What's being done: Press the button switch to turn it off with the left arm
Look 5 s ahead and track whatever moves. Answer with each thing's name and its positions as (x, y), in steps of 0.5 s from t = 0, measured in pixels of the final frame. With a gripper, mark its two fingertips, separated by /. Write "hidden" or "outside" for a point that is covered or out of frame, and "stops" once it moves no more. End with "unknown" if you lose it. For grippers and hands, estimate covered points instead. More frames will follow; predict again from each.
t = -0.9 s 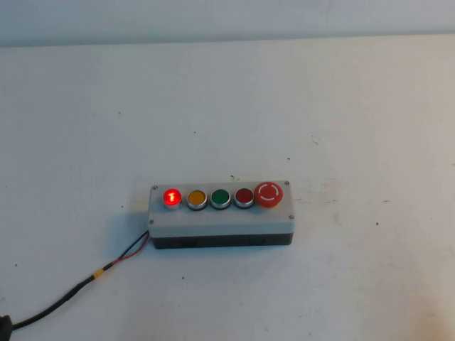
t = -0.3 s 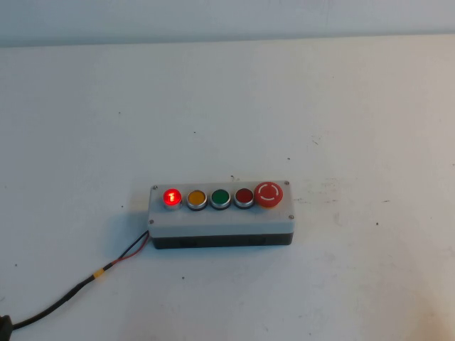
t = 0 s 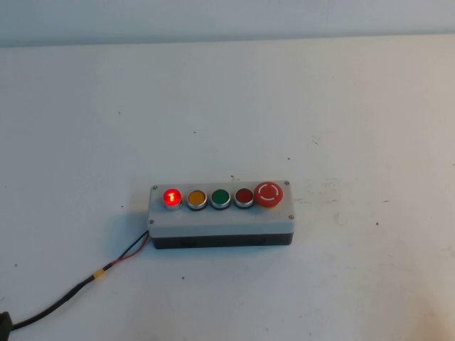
robot's left gripper: (2, 325)/(2, 325) outside (30, 253)/(30, 253) (140, 188)/(140, 188) (170, 188)/(170, 188) (171, 185)/(171, 185) (165, 190)/(165, 190) (173, 197)/(173, 197) (176, 200)/(176, 200) (127, 126)/(127, 126) (41, 218)/(41, 218)

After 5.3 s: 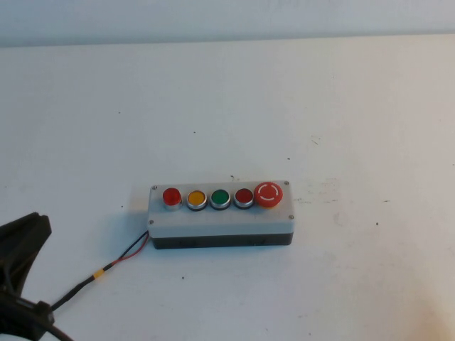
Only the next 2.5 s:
robot's left gripper: (44, 227)/(44, 227) (32, 232)/(32, 232) outside (5, 329)/(5, 329) (5, 329)/(5, 329) unknown

